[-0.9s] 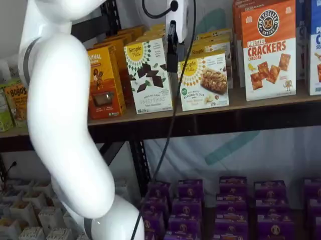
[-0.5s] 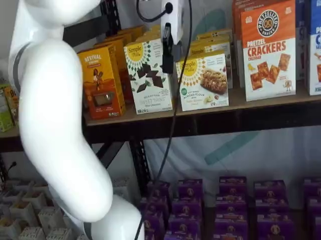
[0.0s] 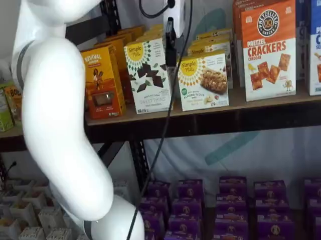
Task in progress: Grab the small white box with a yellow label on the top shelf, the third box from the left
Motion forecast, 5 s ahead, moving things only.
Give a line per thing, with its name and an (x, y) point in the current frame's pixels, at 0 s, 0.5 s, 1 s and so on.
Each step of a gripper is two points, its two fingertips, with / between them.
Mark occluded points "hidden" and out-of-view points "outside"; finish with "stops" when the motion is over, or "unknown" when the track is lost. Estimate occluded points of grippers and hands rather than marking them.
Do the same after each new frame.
white and yellow almond flour bars box: (203, 81) (203, 81) (203, 81) (203, 81) (203, 81) (203, 81) (203, 81) (203, 81) (202, 81) (198, 80) (193, 87)
gripper: (171, 65)/(178, 51) (182, 67)/(187, 52) (188, 72)/(193, 57) (191, 76)/(196, 64) (192, 79)/(197, 67) (193, 79)/(196, 70) (193, 77)/(195, 68) (193, 76)/(195, 68) (193, 76)/(195, 70) (189, 75)/(191, 69) (183, 80)/(185, 74)

